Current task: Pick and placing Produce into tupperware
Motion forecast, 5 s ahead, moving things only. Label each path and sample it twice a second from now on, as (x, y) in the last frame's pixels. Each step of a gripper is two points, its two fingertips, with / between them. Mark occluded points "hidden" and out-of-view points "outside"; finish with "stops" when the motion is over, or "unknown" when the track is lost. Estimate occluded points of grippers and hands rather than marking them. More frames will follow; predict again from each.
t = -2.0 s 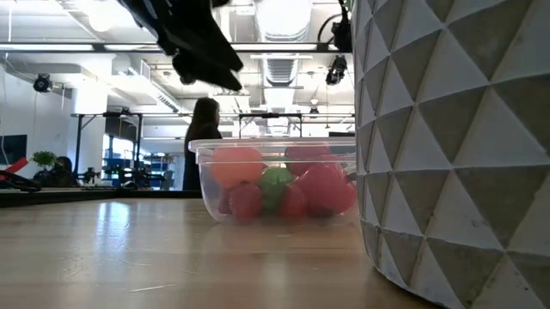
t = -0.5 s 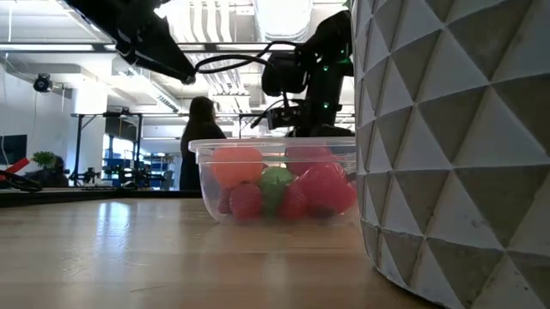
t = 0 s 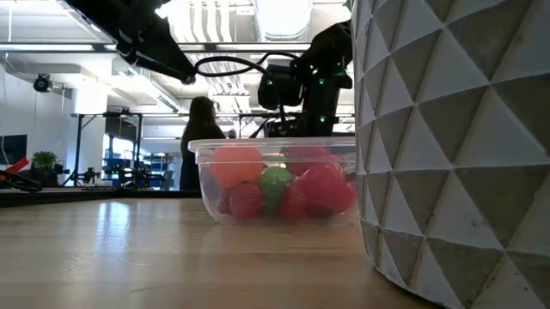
clear plastic tub of produce: (278, 180) (278, 180) (273, 180) (268, 180) stops
robot's left gripper: (188, 76)/(195, 72) (188, 75)/(195, 72) (187, 73)/(195, 69) (186, 70)/(194, 65) (177, 62)/(184, 55) (177, 62)/(185, 54) (179, 66)/(187, 53) (187, 29)/(194, 3) (191, 7)/outside (154, 8)/outside (130, 28)/outside
robot's right gripper: (303, 215)/(295, 209) (300, 214)/(295, 210) (300, 217)/(297, 215) (301, 212)/(301, 211) (299, 148)/(299, 148) (299, 123)/(299, 123) (301, 137)/(306, 142) (290, 38)/(297, 54) outside/(337, 10) outside/(401, 10) (437, 11)/(427, 30)

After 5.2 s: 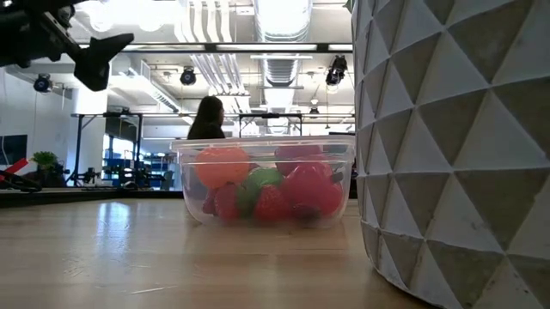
robot's left gripper: (132, 38)/outside (137, 65)/(118, 28) (136, 92)/(122, 58) stops
robot's right gripper: (447, 17)/(435, 34) (458, 34)/(445, 49) (446, 58)/(436, 72) (444, 63)/(435, 76) stops

